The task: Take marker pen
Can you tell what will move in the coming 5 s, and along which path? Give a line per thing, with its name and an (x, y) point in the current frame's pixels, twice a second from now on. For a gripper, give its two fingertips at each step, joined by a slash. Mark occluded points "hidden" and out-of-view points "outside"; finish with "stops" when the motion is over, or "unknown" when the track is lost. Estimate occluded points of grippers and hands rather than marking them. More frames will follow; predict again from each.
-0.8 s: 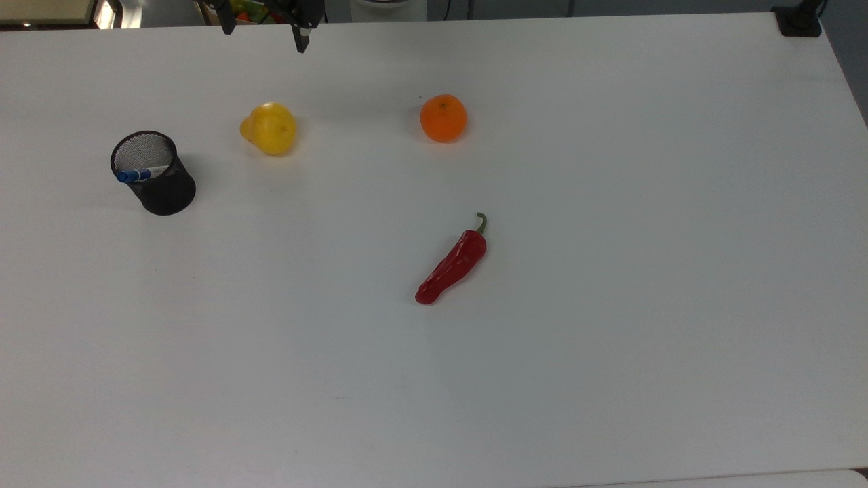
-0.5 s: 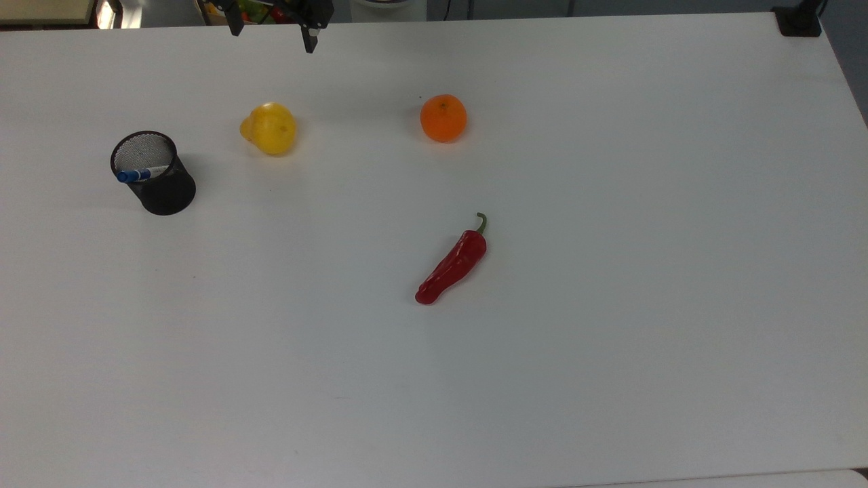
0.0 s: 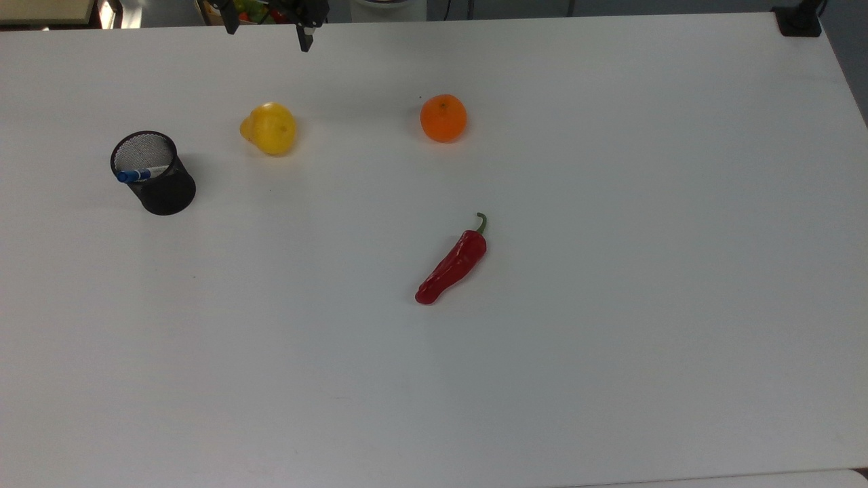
blue and white marker pen: (145, 174) (145, 174) (145, 174) (145, 174) (145, 174) (145, 174) (144, 174) (142, 174) (127, 172) (94, 158) (179, 138)
gripper: (238, 32)/(305, 48) (233, 29)/(301, 45) (197, 33)/(266, 52) (123, 74)/(189, 95) (84, 123)/(142, 147) (99, 155)/(144, 173) (113, 168)/(146, 182) (118, 177)/(129, 182) (98, 176)/(110, 181) (57, 151)/(70, 155) (135, 132)/(148, 135)

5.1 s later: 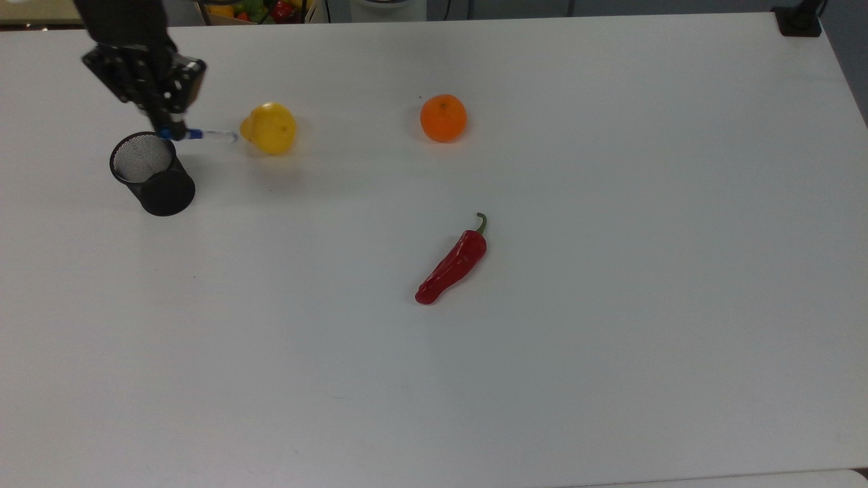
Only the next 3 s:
blue and white marker pen: (197, 134) (303, 147) (367, 160) (389, 180) (395, 191) stops
gripper: (163, 135)/(177, 137) (291, 151)/(304, 151) (361, 183)/(373, 183) (383, 196)/(396, 196) (377, 195)/(409, 195) (358, 190)/(416, 192) (305, 133)/(372, 139)

